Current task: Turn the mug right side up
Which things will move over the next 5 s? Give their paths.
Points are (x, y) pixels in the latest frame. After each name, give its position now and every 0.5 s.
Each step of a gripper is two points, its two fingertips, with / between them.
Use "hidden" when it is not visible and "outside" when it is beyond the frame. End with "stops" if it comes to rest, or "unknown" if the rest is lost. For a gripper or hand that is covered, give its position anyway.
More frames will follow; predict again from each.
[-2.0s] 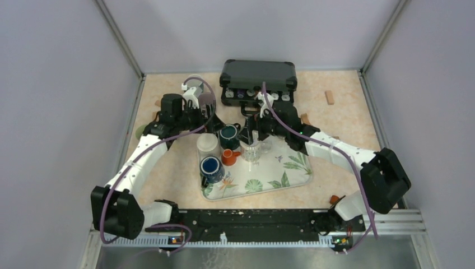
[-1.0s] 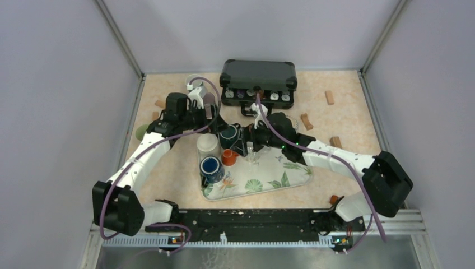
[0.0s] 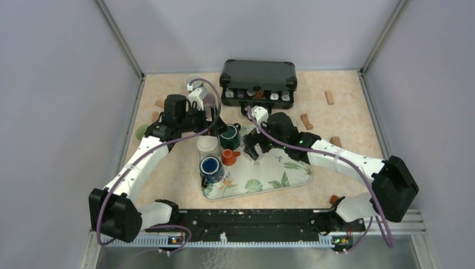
robot's right gripper: (245, 150)/(259, 135) (247, 148)/(262, 132) (252, 149)/(266, 134) (250, 154)/(264, 140) (240, 166)/(257, 156) (247, 159)/(263, 153) (246, 158)/(260, 153) (248, 158)/(258, 154) (251, 158)/(258, 155) (249, 158)/(258, 155) (245, 159)/(256, 155)

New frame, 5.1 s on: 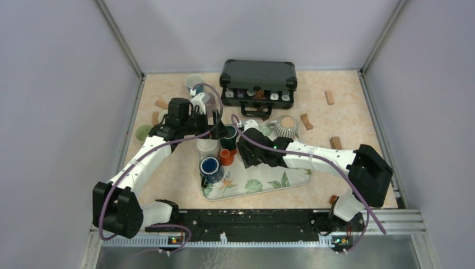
floral mug with yellow inside: (247, 152) (247, 152) (246, 152) (246, 152) (245, 152) (245, 152) (249, 151) (251, 131) (244, 109) (236, 97) (232, 94)
robot's left gripper: (216, 132)/(230, 133) (216, 132)/(231, 133) (216, 133)/(231, 133) (217, 133)/(232, 134) (217, 134)/(232, 135) (217, 135)/(232, 136) (219, 138)/(232, 138) (226, 140)/(235, 137) (232, 134)/(238, 129) (235, 125)/(237, 120) (236, 119)/(236, 115)
robot's right gripper: (245, 160)/(256, 155) (245, 161)/(255, 155) (246, 161)/(253, 156) (245, 162)/(253, 157) (249, 161)/(255, 157) (251, 159)/(254, 157) (256, 158)/(260, 157) (258, 139)/(261, 139) (245, 121)/(248, 121) (237, 111)/(239, 111) (233, 108)/(234, 109)

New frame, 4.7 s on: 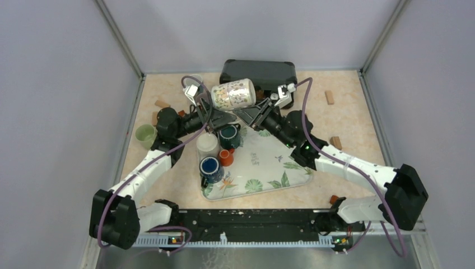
floral mug with yellow inside: (233, 94) (232, 94) (232, 94) (233, 94) (234, 96) (234, 97) (228, 95) (215, 98) (194, 109) (181, 125) (179, 135)
robot's left gripper: (235, 120)/(236, 116) (236, 118)/(236, 115) (235, 116)/(235, 115) (236, 116)/(236, 115) (235, 117)/(236, 116) (232, 115)/(233, 113) (227, 109)/(229, 108) (215, 113)/(219, 112) (186, 122)/(191, 121) (179, 141)/(184, 140) (180, 153)/(184, 152)
robot's right gripper: (235, 109)/(236, 110) (233, 109)/(234, 109) (232, 108)/(233, 109) (233, 109)/(234, 109) (234, 111)/(237, 113) (234, 116)/(242, 119) (241, 123)/(252, 124) (245, 133)/(259, 133) (241, 140)/(257, 138) (237, 141)/(253, 138) (237, 143)/(253, 138)

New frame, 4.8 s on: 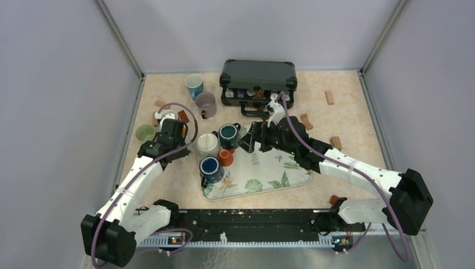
robot's left gripper: (180, 151)/(184, 150) (181, 156)/(185, 155) (182, 154)/(186, 153) (183, 156)/(192, 152) (182, 154)/(199, 146) (181, 155)/(199, 146) (183, 154)/(202, 146) (190, 153)/(209, 147) (201, 164)/(221, 162) (203, 168)/(223, 165) (204, 170)/(224, 168)
robot's right gripper: (237, 142)/(253, 138) (238, 144)/(253, 140) (238, 144)/(254, 140) (240, 146)/(256, 142) (241, 146)/(258, 142) (242, 146)/(258, 142) (242, 146)/(258, 142) (242, 147)/(258, 143) (242, 148)/(259, 144) (244, 149)/(260, 145) (245, 147)/(262, 143)

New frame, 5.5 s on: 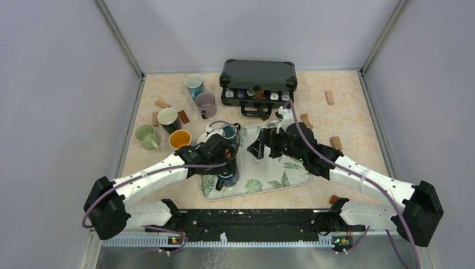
dark blue mug: (228, 174) (241, 173) (240, 174) (246, 171) (248, 171) (251, 169) (256, 166) (261, 162) (265, 158) (268, 154) (267, 152)
robot's left gripper: (216, 171)/(237, 170) (230, 168)/(250, 170) (229, 169)/(248, 175) (242, 157)/(262, 162) (243, 149)/(262, 156) (231, 166)/(248, 176) (238, 172)/(253, 181) (252, 168)/(260, 173) (256, 164)/(261, 168) (256, 162)/(261, 165) (257, 160)/(261, 162)
robot's right gripper: (248, 147)/(265, 143) (255, 147)/(273, 143) (256, 148)/(275, 143) (261, 146)/(280, 142) (271, 146)/(291, 143) (277, 149)/(296, 146) (280, 149)/(300, 146) (283, 143)/(302, 140) stops

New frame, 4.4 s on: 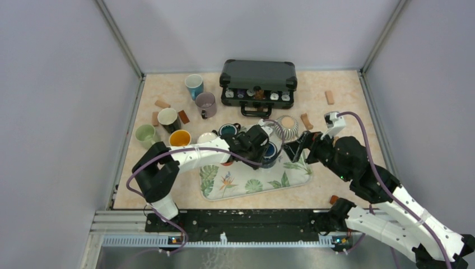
dark blue mug: (268, 155) (267, 152) (266, 150) (265, 149) (264, 147) (268, 135) (272, 121) (275, 108) (278, 103) stops
robot's left gripper: (255, 163)/(260, 166) (257, 161)/(261, 163) (255, 160)/(260, 162) (255, 156)/(260, 158) (256, 156)/(258, 157) (262, 149)/(264, 149) (265, 132)/(267, 132) (271, 121)/(273, 120) (275, 116)/(276, 115) stops
robot's right gripper: (283, 144)/(302, 141) (283, 145)/(302, 142) (283, 145)/(302, 142) (282, 145)/(301, 142) (281, 148)/(300, 145) (275, 159)/(291, 157) (269, 142)/(276, 146) (274, 131)/(276, 135) (276, 122)/(276, 126) (275, 117)/(275, 119) (274, 116)/(274, 118)

